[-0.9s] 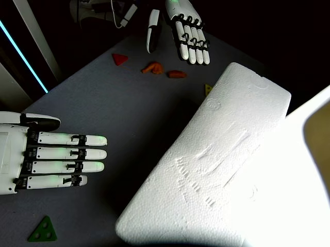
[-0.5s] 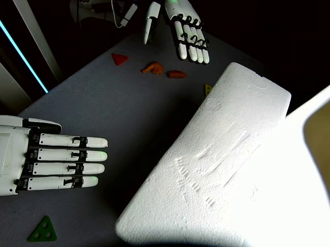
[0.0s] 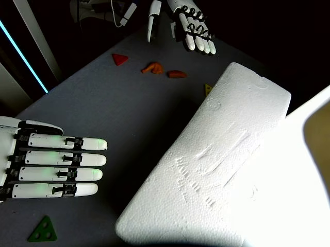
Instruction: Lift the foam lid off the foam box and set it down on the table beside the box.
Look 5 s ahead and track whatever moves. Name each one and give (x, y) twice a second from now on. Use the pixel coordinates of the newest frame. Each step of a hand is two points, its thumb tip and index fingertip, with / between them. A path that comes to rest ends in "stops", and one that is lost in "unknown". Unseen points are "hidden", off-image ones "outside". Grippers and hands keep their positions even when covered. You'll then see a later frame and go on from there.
white foam lid: (217, 165) (217, 165) (217, 165) (217, 165) (217, 165) (217, 165) (217, 164) (218, 163) (216, 156) (211, 144) (206, 131)
left robot hand: (62, 132)/(107, 145) (57, 148)/(91, 182) (60, 179)/(86, 235) (86, 197)/(106, 246) (111, 203)/(127, 246) (120, 205)/(137, 246) (127, 202)/(144, 246) (130, 197)/(146, 246) (126, 188)/(146, 246) (116, 174)/(147, 242) (106, 160)/(148, 239)
right robot hand: (149, 42)/(192, 49) (170, 42)/(220, 37) (187, 49)/(251, 42) (202, 60)/(265, 54) (207, 70)/(266, 68) (208, 77)/(268, 76) (211, 80)/(271, 81) (213, 80)/(272, 81) (214, 72)/(274, 72) (214, 57)/(278, 53) (213, 43)/(283, 34)

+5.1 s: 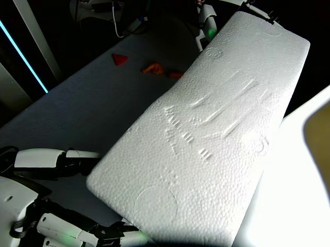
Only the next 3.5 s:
white foam lid: (205, 129) (181, 122) (157, 115) (142, 116) (129, 119) (124, 128) (130, 144) (130, 144)
left robot hand: (104, 157)/(148, 238) (77, 145)/(117, 217) (50, 134)/(85, 195) (40, 134)/(72, 188) (35, 136)/(63, 185) (33, 140)/(60, 186) (37, 148)/(63, 195) (37, 139)/(68, 177)
right robot hand: (213, 40)/(284, 30) (197, 34)/(265, 27) (181, 29)/(247, 24) (168, 34)/(227, 36) (155, 41)/(208, 50) (148, 47)/(195, 61) (148, 52)/(194, 65) (150, 39)/(201, 47)

